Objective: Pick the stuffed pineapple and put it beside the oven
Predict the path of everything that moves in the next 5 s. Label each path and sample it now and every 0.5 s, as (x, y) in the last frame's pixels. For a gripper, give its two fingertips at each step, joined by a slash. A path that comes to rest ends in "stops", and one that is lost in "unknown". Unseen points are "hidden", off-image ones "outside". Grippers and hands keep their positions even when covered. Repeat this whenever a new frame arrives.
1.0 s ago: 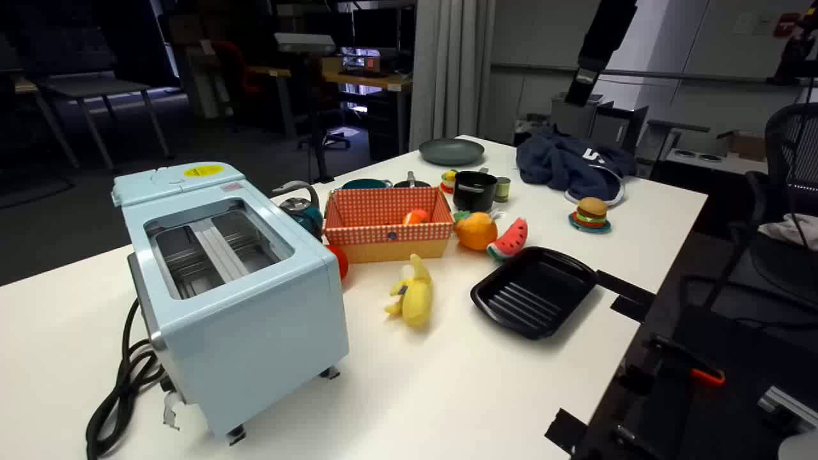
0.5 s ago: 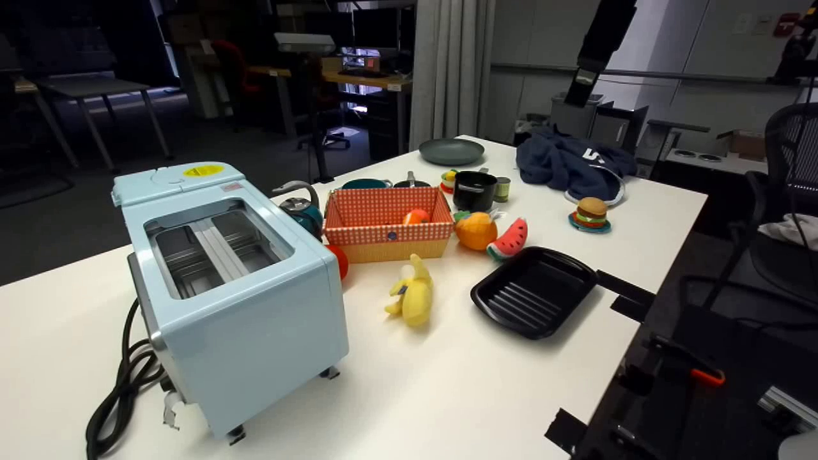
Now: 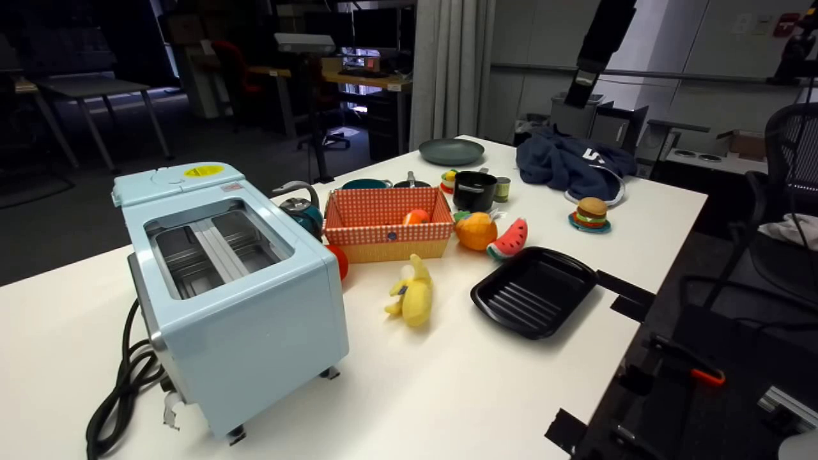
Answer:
stuffed orange pineapple: (474, 230) (474, 230) (474, 230) (474, 230) (474, 230) (474, 230) (474, 230) (474, 230) (471, 230) (461, 228) (457, 226)
red-orange toy fruit: (417, 221) (417, 221) (417, 221) (417, 221) (417, 221) (417, 221) (417, 221) (417, 221) (413, 221) (401, 219) (399, 218)
gripper: (583, 89)/(574, 104) (575, 96)/(558, 110) (530, 138)/(508, 154) (497, 172)/(470, 189) (504, 177)/(474, 193) (515, 184)/(484, 200) (514, 182)/(483, 197) (516, 197)/(485, 210) (493, 211)/(462, 222) (464, 213)/(446, 220) (453, 219)/(449, 220)

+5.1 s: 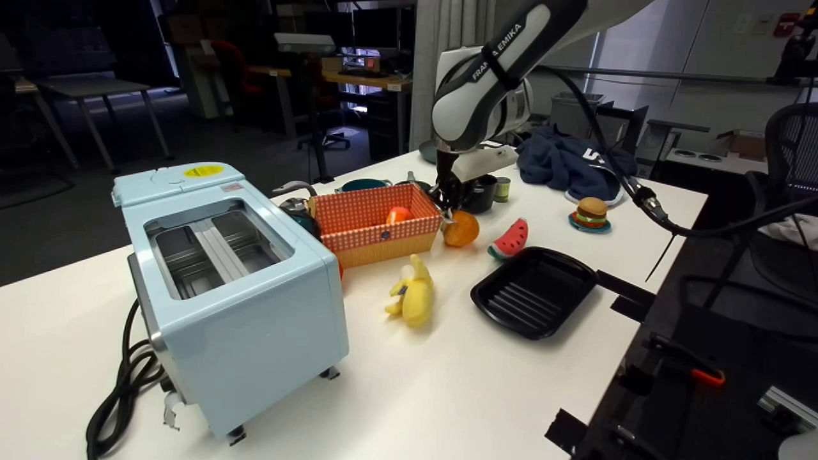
stuffed orange pineapple: (456, 226) (442, 203) (424, 168) (383, 183) (357, 229) (354, 258) (357, 263) stops
gripper: (452, 218)/(449, 219) (435, 196)/(433, 197) (420, 156)/(417, 157) (377, 166)/(375, 167) (336, 222)/(334, 224) (347, 257)/(346, 259) (351, 255)/(346, 271) (345, 250)/(335, 279) (337, 257)/(332, 274) (325, 258)/(324, 262) (323, 256)/(320, 264)

